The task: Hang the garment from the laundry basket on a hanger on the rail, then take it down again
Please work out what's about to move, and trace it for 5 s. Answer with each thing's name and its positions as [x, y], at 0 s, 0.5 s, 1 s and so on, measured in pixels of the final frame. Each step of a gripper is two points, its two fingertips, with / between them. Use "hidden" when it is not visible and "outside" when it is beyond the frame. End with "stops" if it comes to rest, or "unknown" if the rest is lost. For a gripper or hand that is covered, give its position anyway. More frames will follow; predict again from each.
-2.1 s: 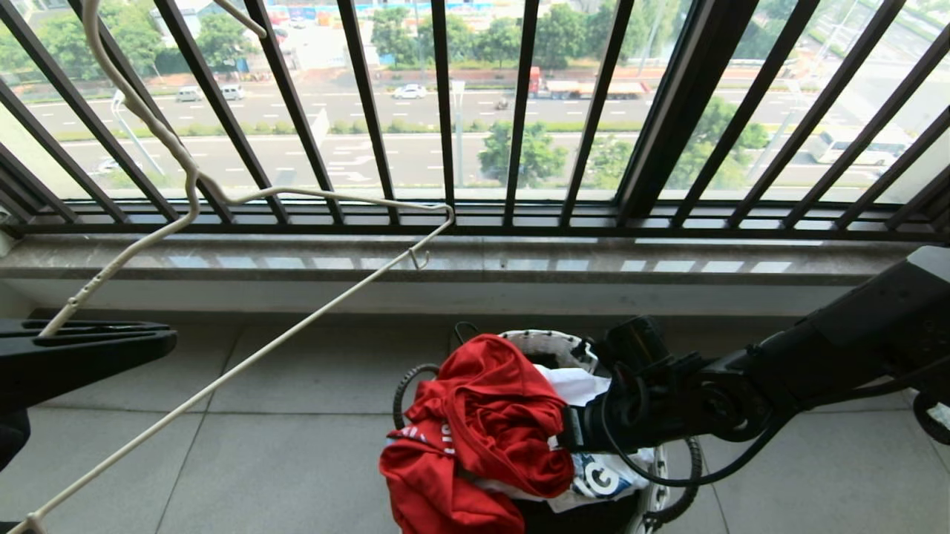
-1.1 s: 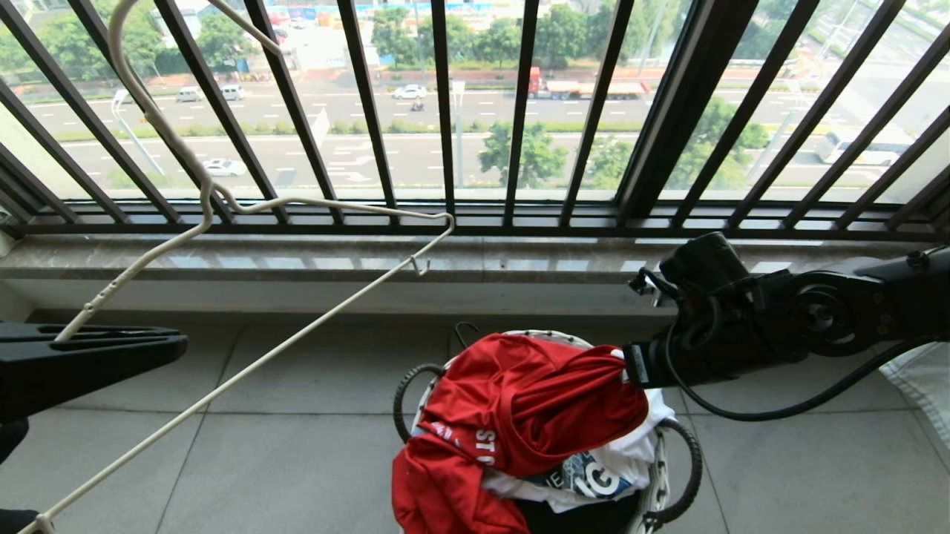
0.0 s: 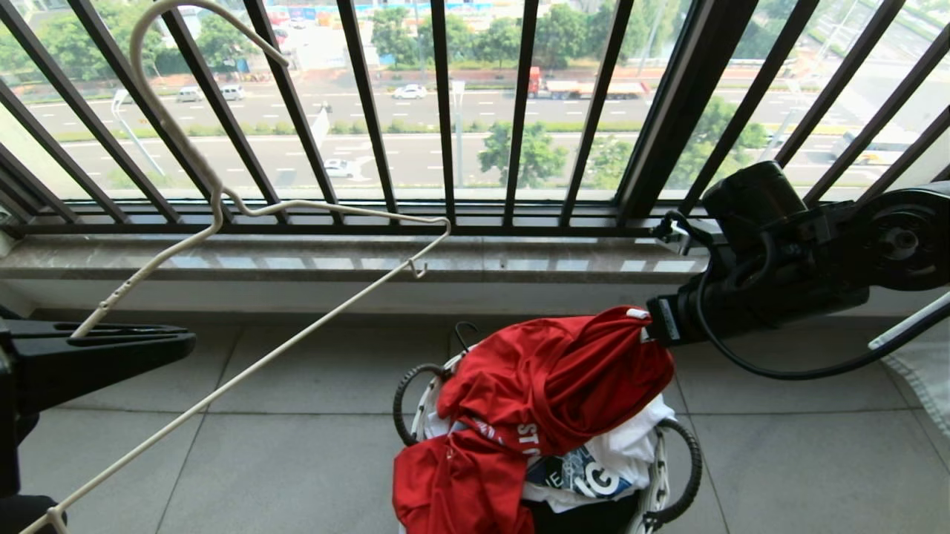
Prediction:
white wire hanger: [217, 264] [206, 260] [196, 257] [176, 242] [150, 221] [144, 220] [146, 227] [149, 233] [155, 239] [154, 237] [144, 225]
red T-shirt: [514, 415] [502, 413] [491, 410] [485, 406] [482, 399] [484, 407] [488, 421] [492, 433] [502, 436] [510, 436] [514, 435]
robot's left gripper: [187, 332]/[192, 336] [189, 333]/[195, 337] [167, 325]/[172, 329] [133, 310]/[138, 314] [68, 300]/[72, 305] [45, 311]/[49, 316] [45, 313]/[49, 318] [54, 318]/[58, 323] [63, 320]/[67, 326] [64, 320]/[68, 325] [42, 314]/[46, 319]
robot's right gripper: [645, 336]/[646, 336] [605, 336]/[607, 336] [546, 308]/[548, 308] [534, 281]/[535, 281] [511, 265]/[513, 265] [520, 311]/[521, 311] [526, 341]/[527, 340] [579, 372]/[580, 371] [628, 396]/[629, 396] [647, 389]/[649, 389] [651, 392]/[653, 392]

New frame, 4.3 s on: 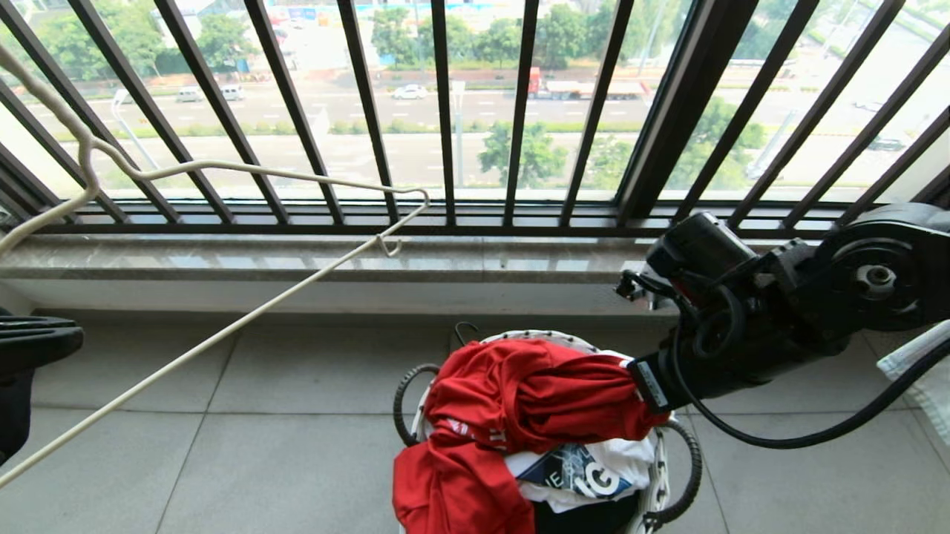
white wire hanger: [160, 243] [142, 224] [151, 233] [162, 243] [164, 245] [166, 246] [168, 248] stops
robot's left gripper: [74, 324]/[78, 330] [38, 312]/[42, 318] [69, 326]/[73, 332] [77, 328]/[82, 334] [79, 328]/[83, 333] [93, 333]/[97, 339] [95, 334]/[99, 340] [97, 337]/[102, 342] [96, 336]/[100, 342] [107, 339]/[112, 344] [110, 339]/[114, 345]
robot's right gripper: [645, 394]/[646, 393] [657, 386]/[659, 386] [626, 386]/[627, 386] [575, 388]/[576, 388] [541, 401]/[543, 401] [531, 405]/[563, 392] [562, 420]/[611, 393] [567, 427]/[610, 391] [580, 435]/[611, 389] [570, 437]/[599, 389] [576, 426]/[590, 402]

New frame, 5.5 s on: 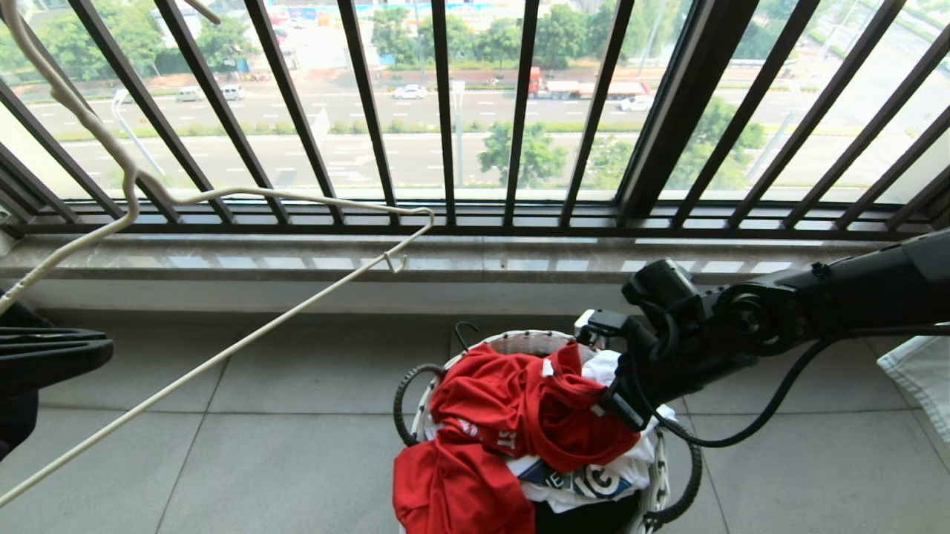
red T-shirt: [503, 441] [519, 437] [529, 430] [529, 413] [520, 389] [512, 381] [506, 408] [501, 433] [502, 444] stops
robot's left gripper: [105, 337]/[110, 343] [110, 337]/[115, 343] [118, 335]/[123, 340] [114, 335]/[119, 340] [101, 331]/[106, 336] [86, 318]/[91, 324] [87, 317]/[92, 322] [105, 323]/[111, 328] [125, 330]/[131, 335] stops
robot's right gripper: [596, 408]/[598, 407] [647, 411]/[648, 409] [675, 384]/[677, 382] [672, 338]/[674, 336] [645, 268]/[648, 266] [601, 207]/[604, 206] [594, 249]/[596, 247] [589, 362]/[591, 360] [599, 442]/[600, 440] [574, 423]/[588, 407] [551, 418]/[591, 394]

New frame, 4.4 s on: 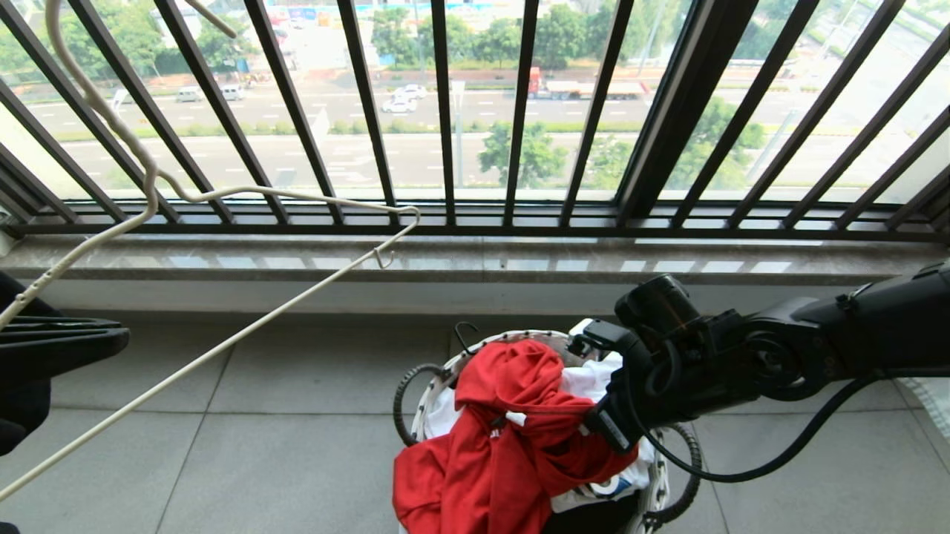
white wire hanger: [177, 248] [178, 249] [180, 249] [179, 249] [178, 248] [176, 248] [175, 248] [193, 258] [226, 279] [239, 296] [240, 297]
red T-shirt: [502, 444] [501, 444] [500, 444] [500, 444] [500, 444] [501, 443] [508, 441] [522, 440] [538, 438] [527, 440] [514, 443]
robot's left gripper: [121, 326]/[127, 331] [119, 325]/[125, 330] [124, 327]/[130, 331] [124, 327]/[130, 331] [122, 326]/[128, 331] [119, 325]/[125, 330] [116, 325]/[122, 329] [148, 333]/[153, 338] [201, 331]/[207, 335] [211, 340]/[217, 344] [216, 344]/[222, 348]
robot's right gripper: [581, 427]/[590, 418] [548, 418]/[582, 394] [560, 407]/[617, 391] [580, 430]/[634, 399] [610, 436]/[637, 392] [602, 407]/[603, 406] [614, 392]/[614, 391] [661, 390]/[662, 389] [687, 392]/[688, 391] [646, 405]/[648, 404] [597, 410]/[598, 410]

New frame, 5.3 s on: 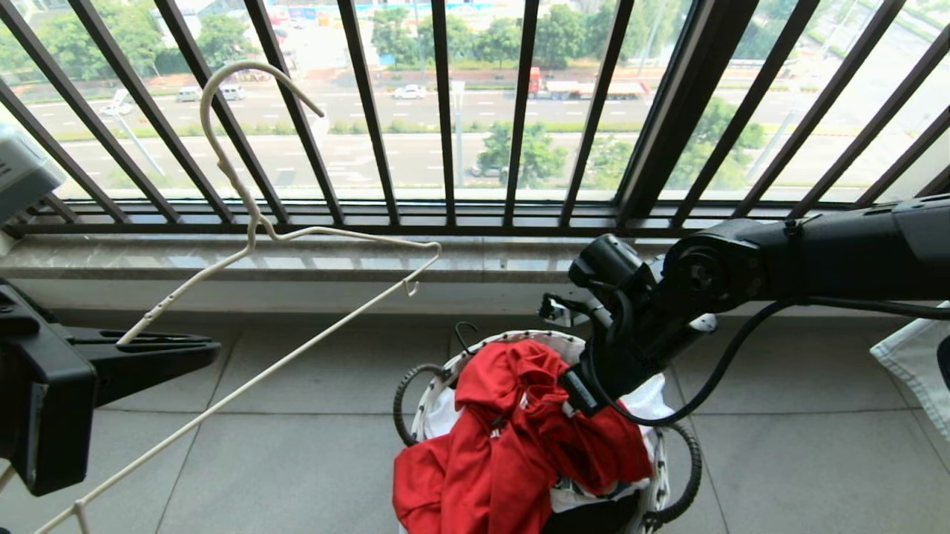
white wire hanger: [240, 297] [231, 288] [229, 287] [231, 289] [228, 284] [225, 281] [224, 280] [223, 279] [224, 281] [218, 275] [212, 268]
robot's left gripper: [213, 342]/[219, 346] [203, 336]/[209, 340] [203, 338]/[209, 342] [205, 340]/[211, 344] [200, 336]/[206, 340] [197, 334]/[203, 338] [196, 334]/[202, 338] [195, 333]/[201, 337] [197, 335]/[203, 339] [190, 331]/[196, 335] [187, 329]/[193, 333]
robot's right gripper: [566, 411]/[567, 410] [533, 407]/[534, 406] [540, 416]/[574, 395] [592, 401]/[641, 378] [588, 417]/[639, 388] [574, 407]/[625, 376] [573, 372]/[627, 342] [579, 386]/[634, 354] [557, 425]/[610, 380] [536, 431]/[587, 386] [546, 415]/[576, 390]

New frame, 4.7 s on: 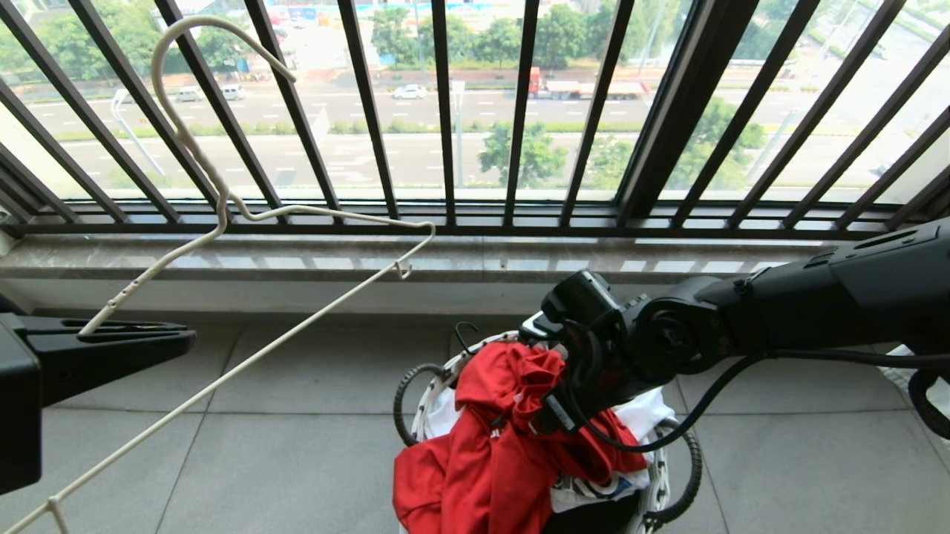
white wire hanger: [215, 271] [209, 265] [203, 258] [201, 256] [192, 249] [186, 246] [181, 243] [176, 240] [173, 237] stops
red T-shirt: [508, 444] [508, 444] [508, 444] [508, 442] [520, 438] [524, 433] [528, 427] [532, 423] [536, 429] [542, 442] [549, 454]
robot's left gripper: [188, 329]/[194, 333] [187, 329]/[193, 333] [173, 322]/[179, 326] [171, 322]/[178, 326] [161, 316]/[167, 320] [155, 315]/[161, 320] [144, 316]/[149, 321] [129, 310]/[134, 315] [121, 311]/[126, 316] stops
robot's right gripper: [534, 427]/[583, 385] [559, 401]/[573, 390] [580, 388]/[581, 388] [610, 375]/[611, 374] [664, 358]/[665, 356] [690, 307]/[691, 305] [692, 300]/[693, 299] [684, 308]/[686, 307] [673, 317]/[674, 315] [646, 331]/[647, 329] [644, 336]/[645, 334]

